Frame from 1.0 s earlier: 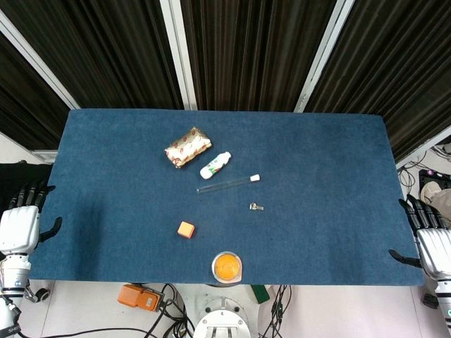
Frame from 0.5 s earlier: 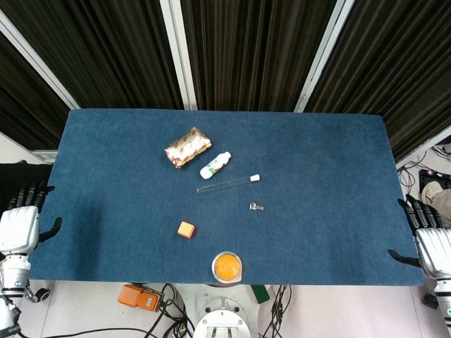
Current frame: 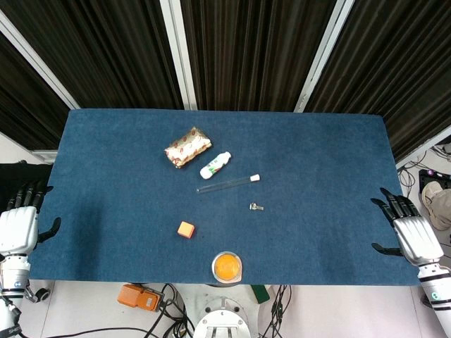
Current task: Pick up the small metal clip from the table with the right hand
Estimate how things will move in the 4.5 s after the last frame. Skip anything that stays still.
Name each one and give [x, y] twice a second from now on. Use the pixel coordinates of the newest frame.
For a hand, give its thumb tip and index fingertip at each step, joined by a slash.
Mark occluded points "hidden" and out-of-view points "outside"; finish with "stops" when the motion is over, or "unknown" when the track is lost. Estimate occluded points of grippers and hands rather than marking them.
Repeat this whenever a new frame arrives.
left robot hand: [58, 218]/[52, 187] [57, 218]/[50, 186] [56, 217]/[48, 186] [55, 217]/[46, 186] stops
right robot hand: [372, 244]/[371, 199] [326, 219]/[313, 187] [290, 210]/[281, 192] [268, 205]/[262, 196] [261, 206]/[257, 199] [256, 206]/[254, 200] [253, 205]/[252, 201] stops

